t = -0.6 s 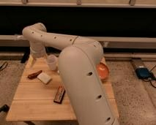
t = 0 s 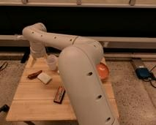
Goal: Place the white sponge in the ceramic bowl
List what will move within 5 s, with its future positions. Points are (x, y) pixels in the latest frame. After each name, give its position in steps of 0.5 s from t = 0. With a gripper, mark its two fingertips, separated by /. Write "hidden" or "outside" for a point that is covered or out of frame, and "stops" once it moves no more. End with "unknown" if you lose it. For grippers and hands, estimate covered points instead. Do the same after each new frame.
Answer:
robot's right gripper: (32, 68)/(48, 61) (32, 68)/(48, 61) (32, 68)/(48, 61) (32, 68)/(48, 61) (32, 68)/(48, 62) (30, 77)/(45, 69) (33, 81)/(46, 72) (35, 83)/(47, 74) (37, 84)/(49, 75) (40, 83)/(48, 76) (39, 75)/(40, 74)

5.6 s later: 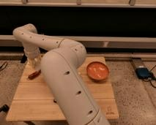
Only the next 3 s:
white sponge: (38, 66) (58, 68) (75, 71) (87, 75) (93, 75) (94, 72) (96, 69)
robot's right gripper: (38, 66)/(39, 65) (60, 64)/(61, 64) (75, 69)/(76, 68) (88, 75)/(89, 75) (91, 72)/(93, 72) (89, 68)/(99, 68) (89, 67)/(104, 68)

